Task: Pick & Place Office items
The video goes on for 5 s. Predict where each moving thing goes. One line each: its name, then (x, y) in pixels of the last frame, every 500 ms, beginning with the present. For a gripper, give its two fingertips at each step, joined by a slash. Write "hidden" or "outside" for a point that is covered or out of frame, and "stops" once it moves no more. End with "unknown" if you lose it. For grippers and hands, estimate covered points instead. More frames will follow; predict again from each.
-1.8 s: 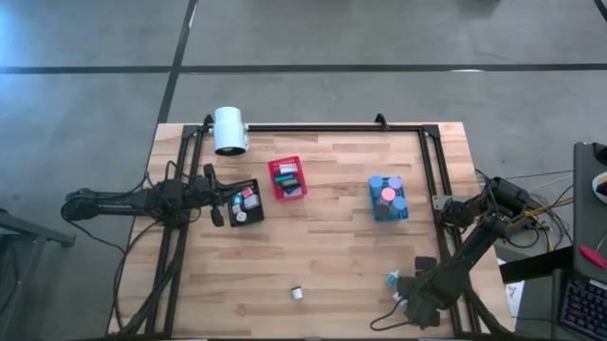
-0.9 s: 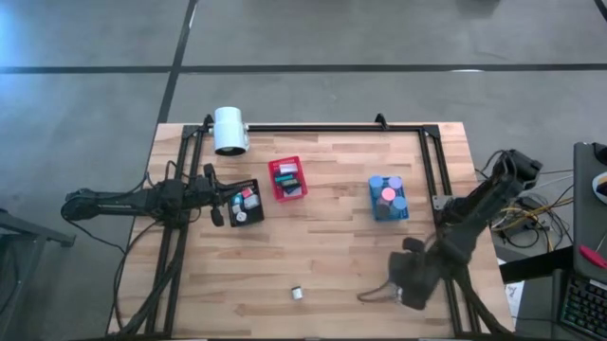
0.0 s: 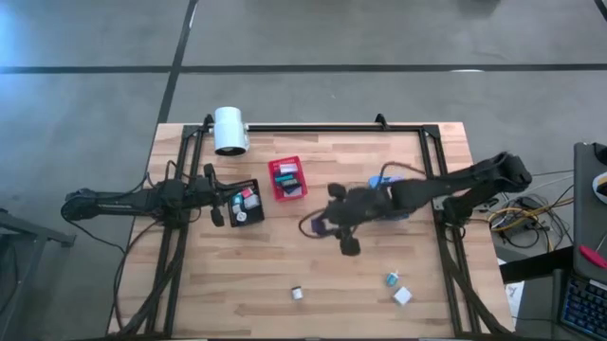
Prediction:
dark purple block: (319, 226) (346, 210) (373, 193) (392, 183) (390, 186) (385, 189) (385, 189) (384, 189) (381, 186) (350, 177) (310, 175)
robot's right gripper: (318, 234)/(317, 224) (337, 194)/(335, 183) (380, 185)/(379, 174) (390, 186)/(391, 177) (388, 191)/(388, 182) (381, 194)/(382, 185) (381, 194)/(382, 185) (380, 194)/(381, 185) (378, 190)/(379, 182) (350, 182)/(352, 173) (307, 178)/(310, 169)

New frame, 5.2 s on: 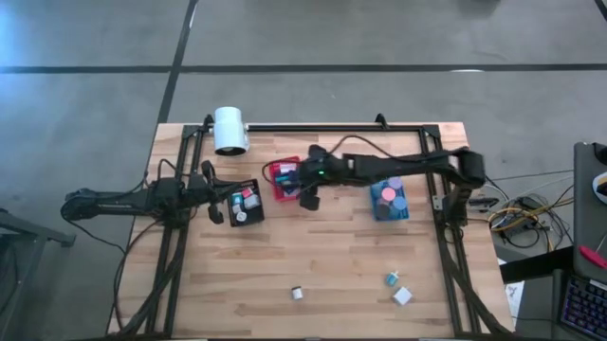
dark purple block: (293, 177) hidden hidden hidden (294, 191) stops
robot's right gripper: (293, 182)/(294, 174) (285, 188)/(287, 180) (286, 189)/(288, 179) (285, 186)/(287, 174) (309, 180)/(309, 175) (372, 180)/(372, 180) (383, 187)/(383, 187) (391, 188)/(391, 188) (386, 190)/(386, 190) stops

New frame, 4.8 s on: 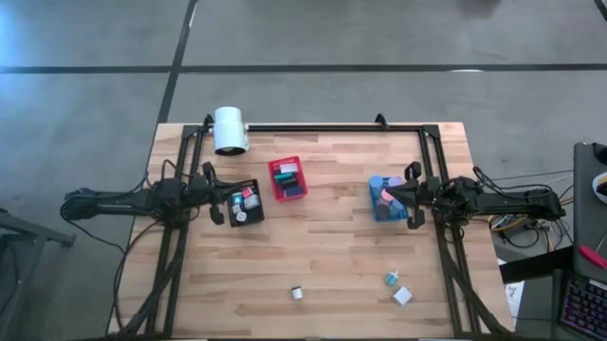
small white plug adapter: (297, 293) (297, 293) (297, 293) (297, 293) (297, 293) hidden hidden hidden hidden (267, 227) (253, 219)
robot's left gripper: (242, 185)/(242, 186) (243, 191)/(243, 192) (265, 218)/(265, 218) (290, 262)/(290, 266) (301, 283)/(304, 302) (297, 281)/(301, 301) (295, 280)/(299, 300) (296, 286)/(298, 296) (298, 279)/(299, 290) (267, 225)/(269, 236) (240, 204)/(241, 214)

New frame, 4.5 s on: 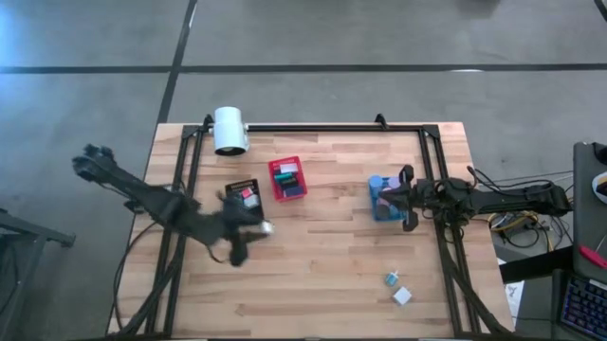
small white plug adapter: (267, 227) (253, 219) (240, 210) (229, 201) (228, 193) (228, 188) (229, 189) (233, 190) (234, 196) hidden hidden
robot's left gripper: (267, 225)/(269, 236) (240, 204)/(241, 214) (233, 201)/(232, 210) (229, 196)/(230, 205) (228, 189)/(230, 197) (227, 184)/(229, 192) (228, 187)/(230, 195) (229, 182)/(233, 190) (232, 190)/(236, 199) (237, 200)/(241, 209) (237, 201)/(241, 209)

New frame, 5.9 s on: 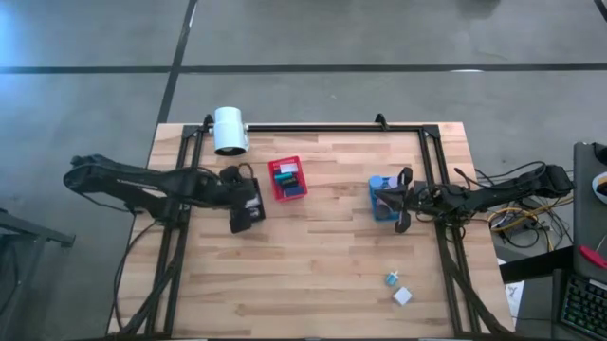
robot's left gripper: (251, 190)/(255, 210) (254, 177)/(256, 188) (245, 178)/(245, 178) stops
robot's right gripper: (374, 192)/(374, 192) (374, 192)/(374, 192) (375, 192)/(375, 192) (375, 191)/(375, 191) (374, 192)/(374, 192) (374, 192)/(374, 192) (372, 194)/(372, 194) (373, 191)/(373, 191) (364, 200)/(364, 200) (355, 221)/(355, 221) (371, 248)/(373, 243)

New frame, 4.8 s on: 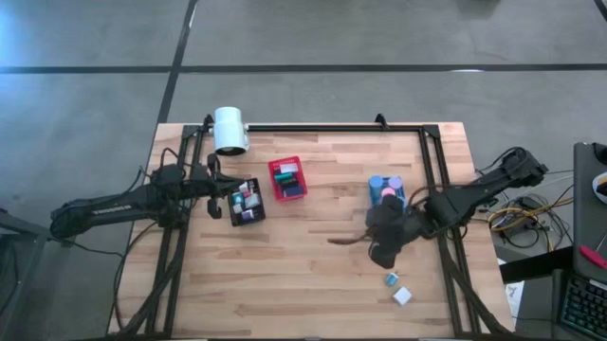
robot's right gripper: (365, 235)/(366, 234) (379, 266)/(382, 255) (395, 290)/(401, 277) (398, 299)/(407, 285) (397, 298)/(406, 284) (396, 297)/(405, 283) (396, 297)/(404, 284) (392, 294)/(401, 281) (389, 290)/(397, 277) stops

